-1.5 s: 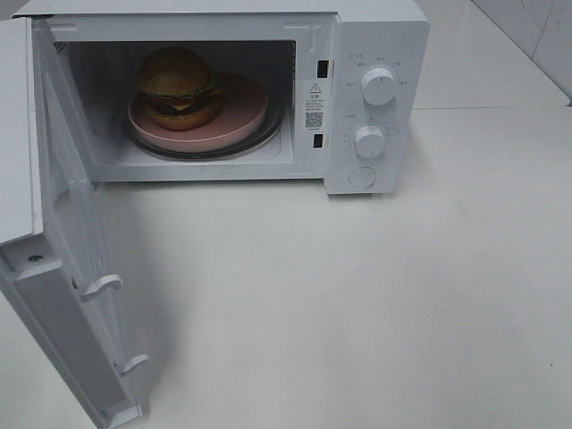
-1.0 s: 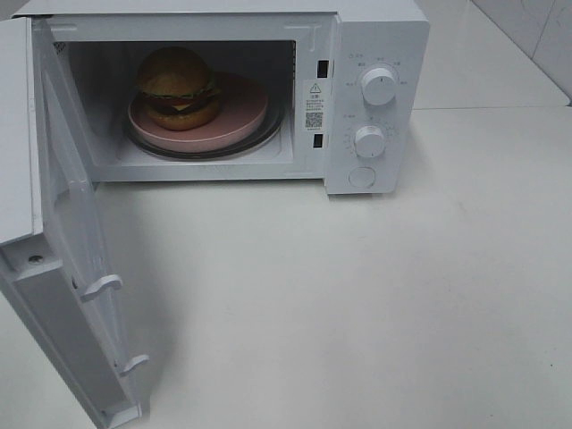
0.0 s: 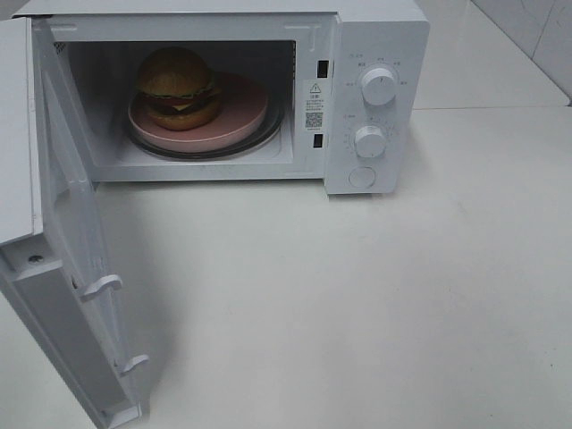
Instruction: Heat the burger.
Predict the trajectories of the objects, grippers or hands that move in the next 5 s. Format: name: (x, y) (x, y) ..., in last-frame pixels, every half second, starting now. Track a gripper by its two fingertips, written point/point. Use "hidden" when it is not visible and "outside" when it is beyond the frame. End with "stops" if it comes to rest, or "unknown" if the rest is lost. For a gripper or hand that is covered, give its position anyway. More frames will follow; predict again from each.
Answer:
white microwave door: (63, 206) (63, 206) (63, 206) (63, 206) (63, 206) (63, 206) (64, 205) (95, 189) (166, 150) (179, 120) (179, 113)
left gripper: outside outside outside outside outside outside outside outside (111, 136)/(116, 142) (169, 122)/(175, 126) (223, 88)/(230, 90)

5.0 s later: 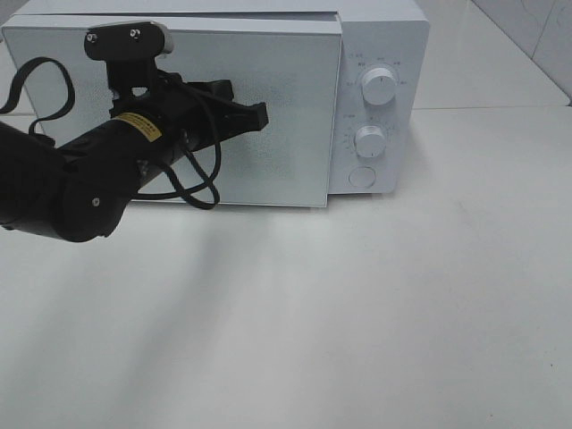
left gripper: (223, 88)/(230, 90) (232, 91)/(240, 94) (241, 95)/(250, 97) (252, 155)/(263, 160) (221, 267)/(251, 280) (76, 253)/(169, 263) outside outside outside outside outside

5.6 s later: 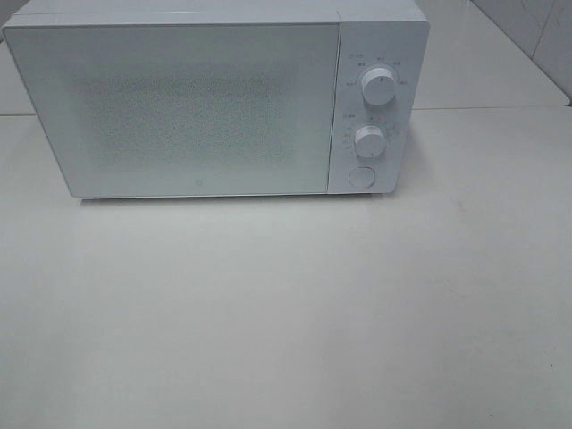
right gripper: outside outside outside outside outside (555, 73)/(560, 58) (506, 68)/(513, 55) (446, 103)/(454, 94) (396, 126)/(404, 120) (379, 144)/(387, 141) (363, 149)/(378, 148)

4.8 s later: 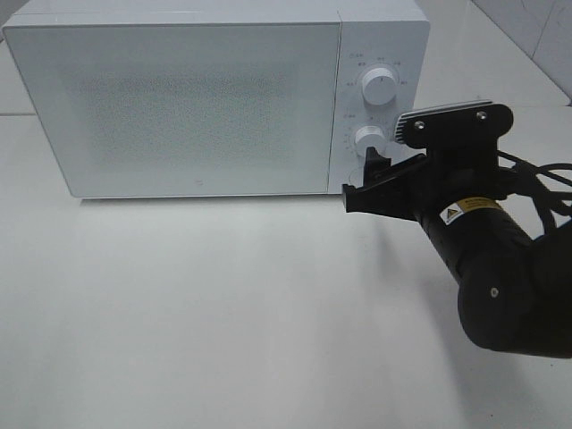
right gripper: (368, 155)/(377, 153) (353, 139)/(381, 140) (343, 140)/(391, 139) (342, 142)/(391, 141) (345, 142)/(389, 142) (350, 142)/(386, 141) (356, 134)/(383, 148) (364, 127)/(374, 155) (370, 126)/(366, 157) stops

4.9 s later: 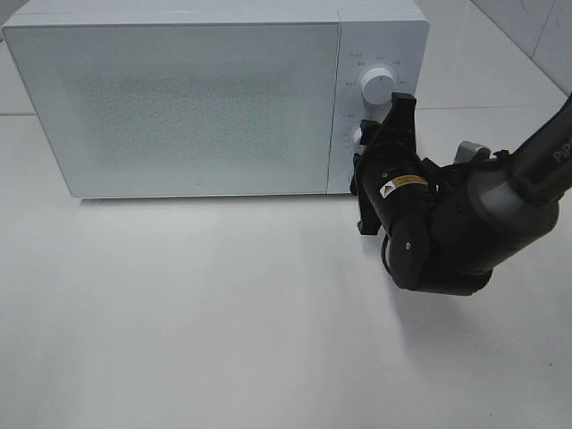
right gripper: (371, 126)/(363, 157) (370, 126)/(361, 159) (344, 115)/(351, 159) (314, 118)/(327, 163) (307, 152)/(311, 193) (351, 198)/(353, 229) outside outside outside outside outside

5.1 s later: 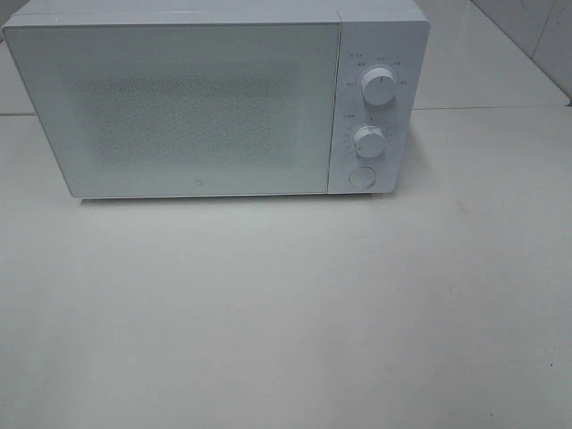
right gripper: outside outside outside outside outside outside (470, 119)/(476, 108) (411, 159)/(417, 151) (394, 173)/(401, 165) (393, 174)/(401, 167) (413, 179)/(416, 186)

